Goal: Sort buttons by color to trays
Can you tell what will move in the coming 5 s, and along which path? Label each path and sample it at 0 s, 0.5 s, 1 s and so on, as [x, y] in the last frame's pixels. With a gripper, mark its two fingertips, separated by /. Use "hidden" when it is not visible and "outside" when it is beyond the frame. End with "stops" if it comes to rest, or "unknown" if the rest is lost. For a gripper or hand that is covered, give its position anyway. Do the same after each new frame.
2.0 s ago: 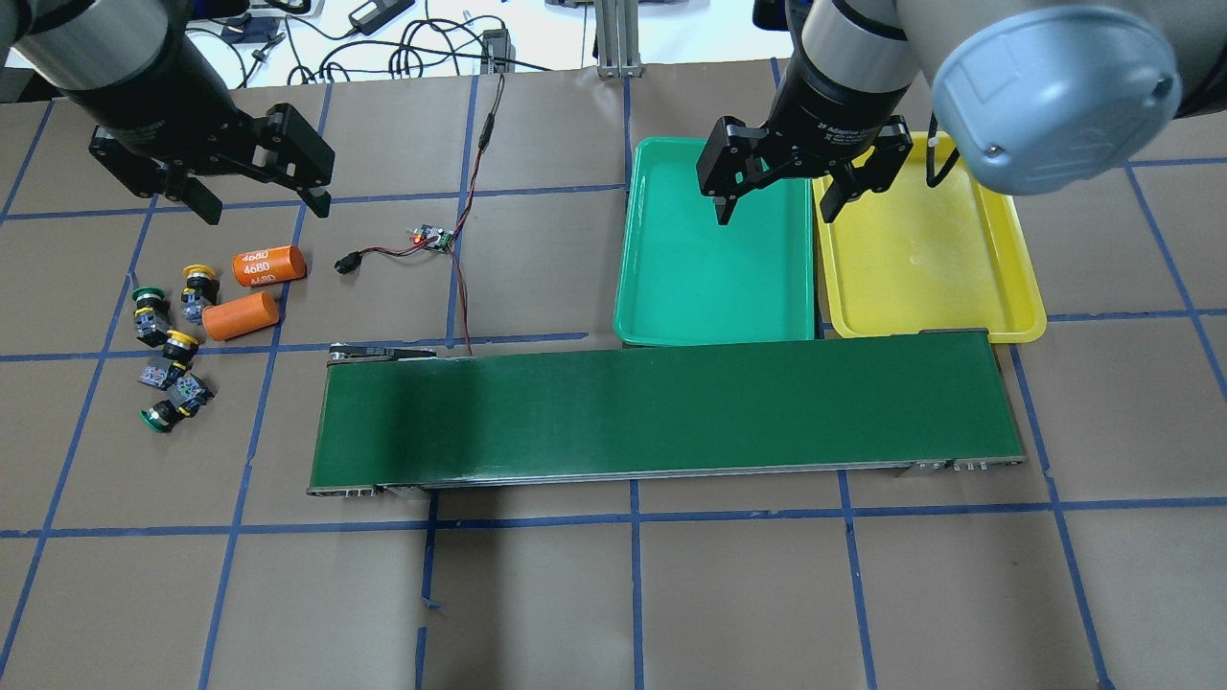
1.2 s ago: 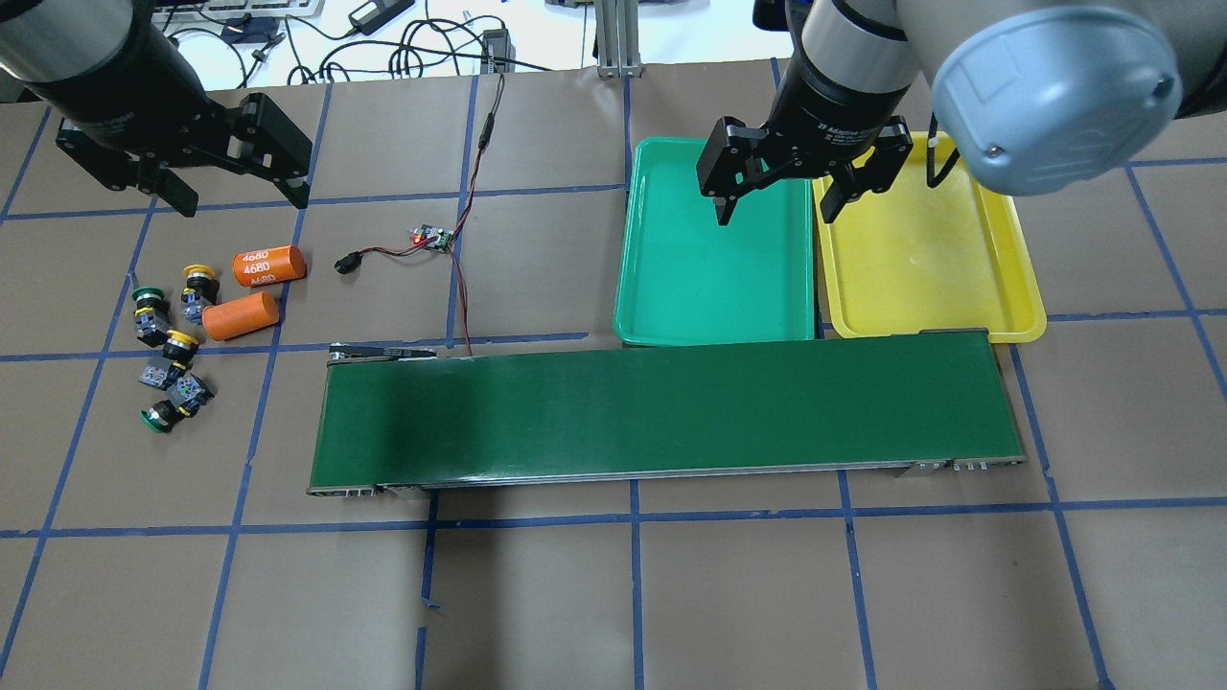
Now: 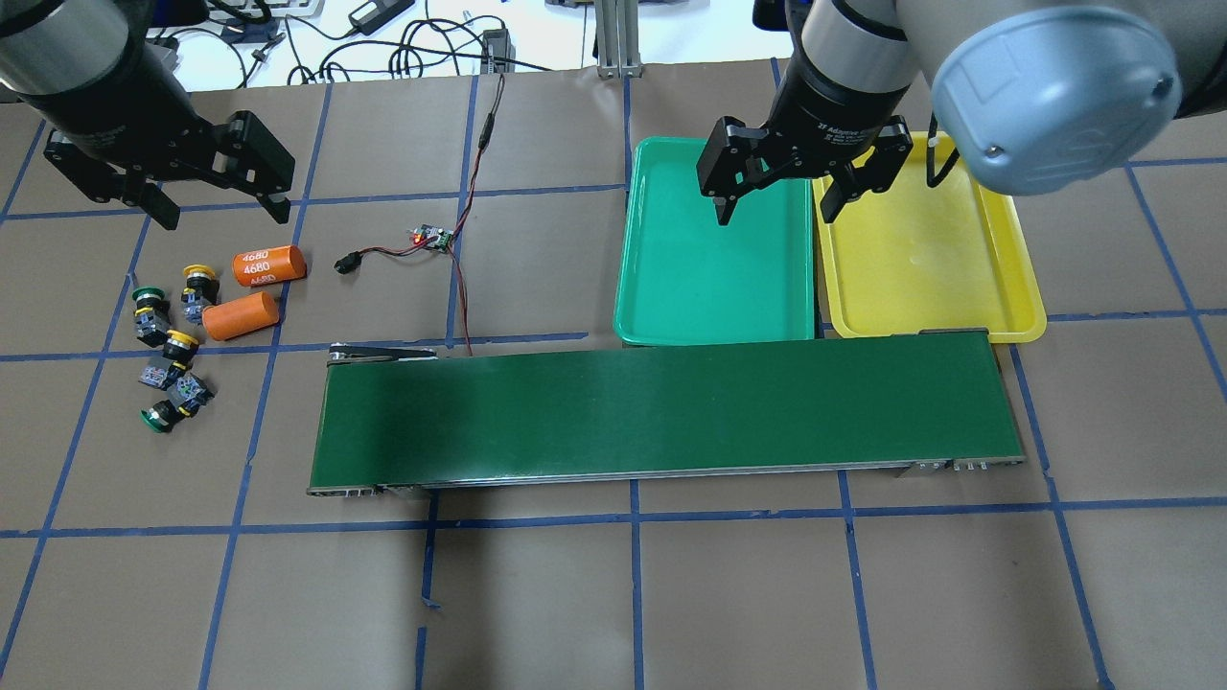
robot's left gripper: [181, 221]/[282, 215] [168, 225]/[272, 223] [160, 210]/[252, 208] [196, 199]/[270, 198] [211, 231]/[278, 227] [213, 252]/[277, 246] [218, 255]/[281, 249] [225, 254]/[287, 249] [229, 255]/[291, 250] [234, 261]/[295, 255] [240, 269]/[300, 264]
robot's right gripper: [726, 215]/[822, 214] [726, 215]/[821, 214] [741, 209]/[838, 205] [753, 207]/[852, 201] stops

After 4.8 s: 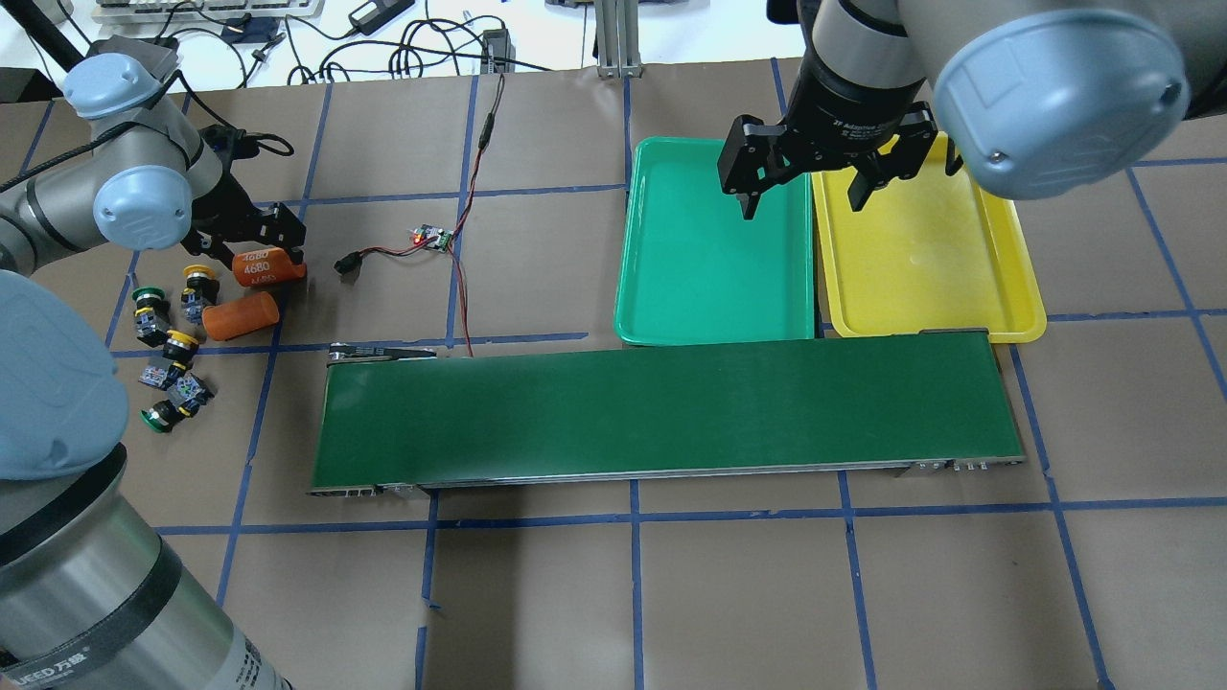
orange cylinder marked 4680: [268, 264] [264, 257] [270, 244] [296, 243] [325, 303] [355, 364] [376, 404] [386, 406] [398, 404] [415, 404] [432, 404]
robot's left gripper: [238, 266]/[298, 260] [242, 269]/[300, 264] [237, 248]/[295, 243] [271, 239]/[338, 234] [322, 320]/[391, 318] [338, 386]/[406, 386] [342, 409]/[412, 408] [333, 389]/[406, 387] [252, 293]/[331, 286] [173, 260]/[247, 247] [185, 269]/[252, 254]
robot's right gripper: [751, 209]/[850, 202] [750, 208]/[848, 201] [750, 209]/[848, 202] [760, 206]/[859, 199] [810, 186]/[911, 186] stops

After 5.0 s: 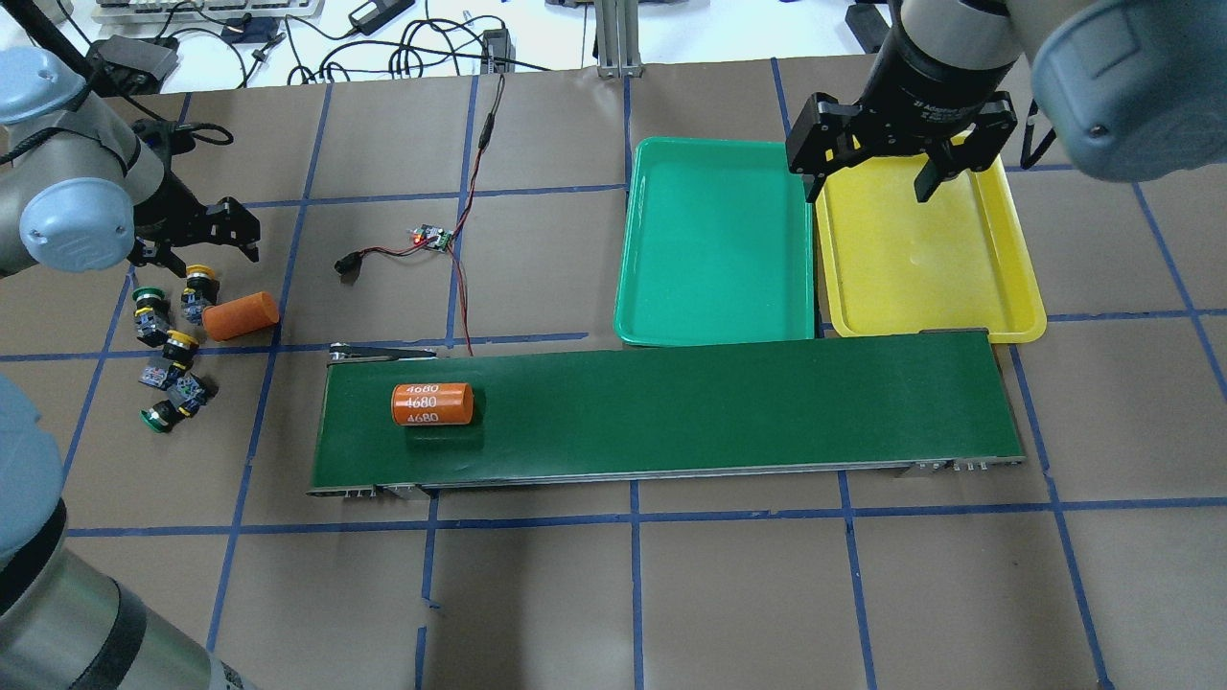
orange cylinder marked 4680: [433, 404] [447, 403] [461, 402] [476, 402] [490, 402] [504, 402] [518, 401] [532, 401] [546, 401] [560, 402] [573, 402]
plain orange cylinder: [240, 316] [240, 316] [240, 316] [240, 316] [240, 316] [238, 314] [237, 311] [236, 309] [268, 327] [303, 347] [334, 377]
robot's left gripper: [187, 272]/[253, 257] [199, 290]/[263, 271] [199, 300]/[262, 280] [197, 303]/[260, 282] [199, 306]/[262, 285] [206, 314]/[268, 293] [214, 326]/[273, 306] [209, 318]/[268, 299] [220, 297]/[284, 281] [263, 332]/[336, 324] [305, 382]/[375, 377]

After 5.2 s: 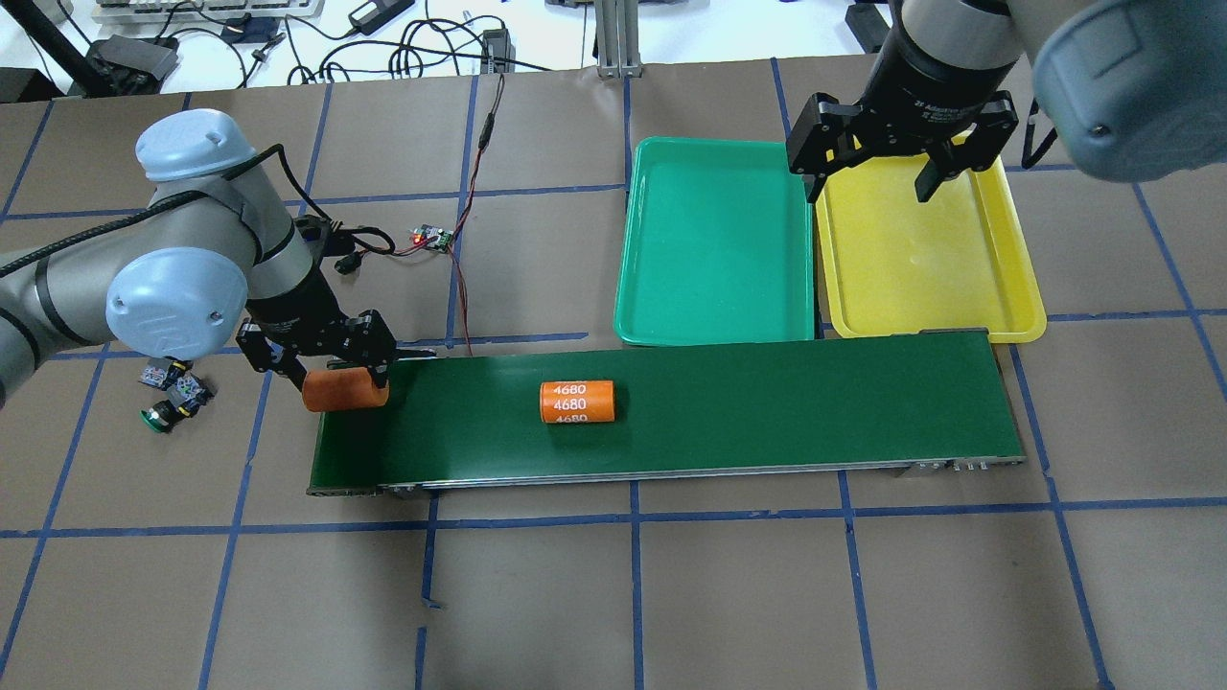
orange cylinder marked 4680: [577, 402] [591, 401] [604, 401] [617, 399] [631, 399] [647, 399] [663, 397] [677, 396] [692, 395] [709, 395] [725, 395]
plain orange cylinder: [345, 389] [357, 400] [368, 401] [382, 399] [396, 399] [411, 399] [426, 399] [441, 398] [454, 397] [471, 398] [486, 403]
yellow push button: hidden hidden [192, 295] [192, 295] [192, 295] [192, 295] [192, 295] [192, 296] [197, 294] [216, 257] [259, 282]
robot's left gripper: [312, 388]/[381, 383] [319, 396]/[392, 392] [295, 354]/[371, 348] [181, 287]/[258, 276] [151, 274]/[222, 264] [158, 280]/[224, 269] [169, 291]/[233, 280] [171, 298]/[235, 287] [187, 300]/[224, 294] [206, 266]/[230, 263] [264, 268]/[289, 266]

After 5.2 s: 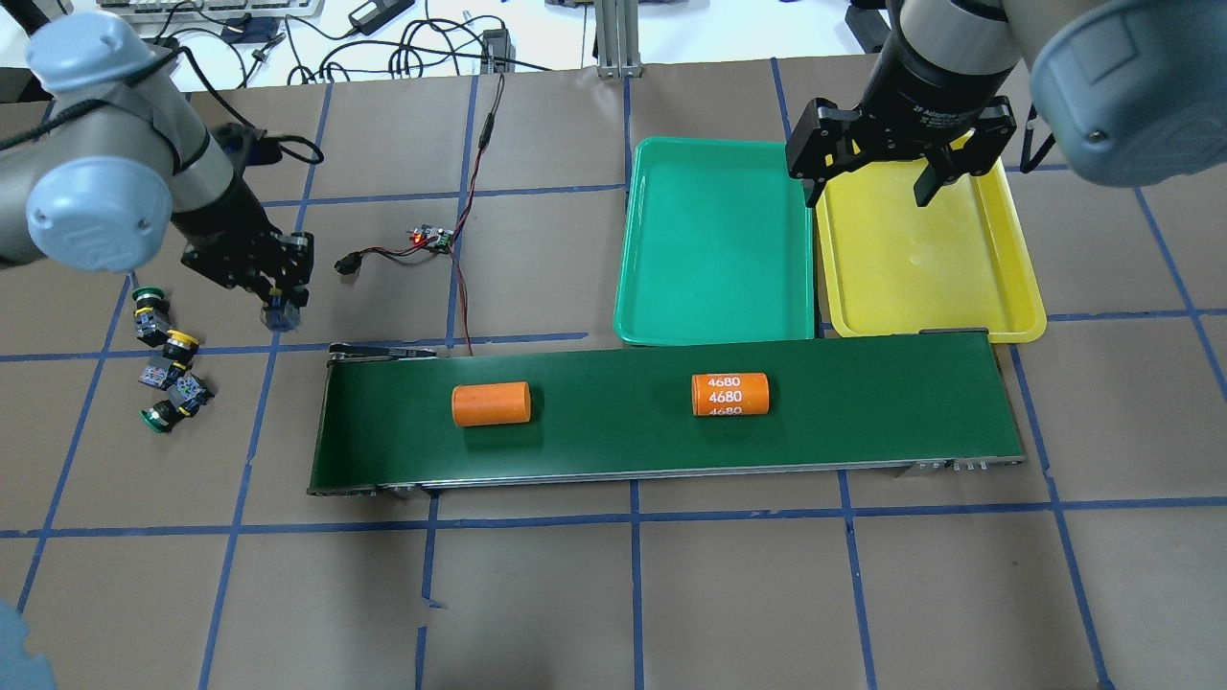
orange cylinder marked 4680: [730, 395] [746, 393] [762, 393] [776, 391] [792, 390] [807, 390] [823, 389] [838, 388] [854, 387] [867, 387] [879, 386]
plain orange cylinder: [491, 404] [507, 403] [523, 402] [537, 402] [552, 402] [566, 401] [581, 400] [597, 400] [612, 399] [626, 398] [637, 397]
yellow push button: [278, 299] [336, 361] [352, 398] [368, 410] [384, 408] [399, 406] [414, 404] [429, 404] [444, 404] [457, 404] [468, 403]
green push button: [150, 316] hidden hidden hidden hidden hidden [150, 316] [150, 316] [150, 316] [159, 300] [177, 271]
robot's left gripper: [279, 303]/[305, 301] [335, 361]/[361, 359] [349, 396]/[374, 394] [338, 400]/[381, 397] [261, 327]/[338, 317] [151, 267]/[227, 254] [107, 273]/[177, 260] [102, 299]/[168, 286] [123, 322]/[176, 310] [126, 299]/[149, 295] [158, 247]/[183, 245]
robot's right gripper: [814, 197]/[915, 197] [814, 197]/[915, 197] [816, 197]/[918, 193] [819, 213]/[920, 201] [821, 221]/[920, 205] [822, 220]/[922, 205] [822, 213]/[925, 205] stops

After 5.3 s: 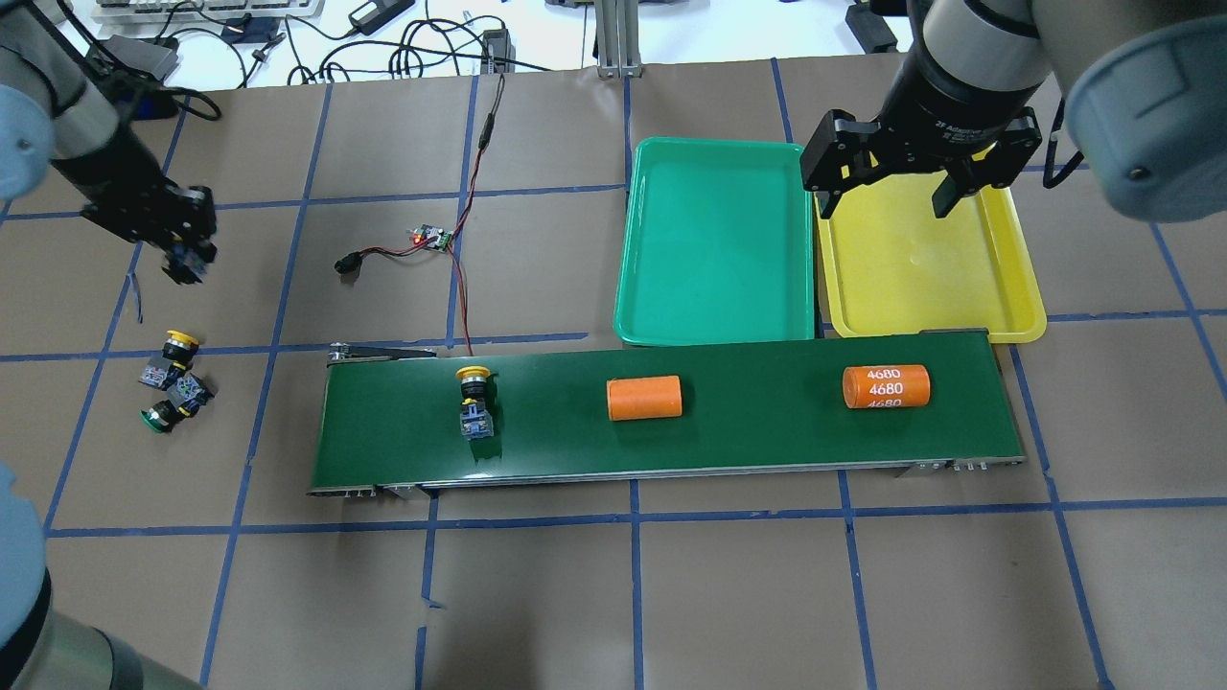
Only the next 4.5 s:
orange cylinder marked 4680: [886, 385] [902, 385] [921, 384] [936, 383] [951, 382] [966, 381] [980, 380] [991, 380] [1010, 382] [1076, 397]
plain orange cylinder: [644, 397] [660, 397] [679, 395] [693, 395] [707, 395] [721, 394] [736, 393] [746, 393] [758, 393] [774, 391]
yellow push button: [475, 402] [490, 401] [508, 401] [523, 400] [536, 399] [550, 399] [564, 399] [575, 397] [585, 397] [602, 397]
green push button: [188, 253] [286, 318] [326, 381] [344, 398] [359, 404] [374, 406] [389, 406] [399, 406] [410, 406] [426, 406]
robot's left gripper: [226, 291]/[250, 290] [305, 331]/[330, 332] [330, 386]/[355, 388] [330, 401]/[360, 404] [285, 350]/[356, 355] [178, 280]/[251, 281] [137, 291]/[202, 296] [144, 324]/[199, 336] [164, 342]/[206, 352] [161, 334]/[184, 340]

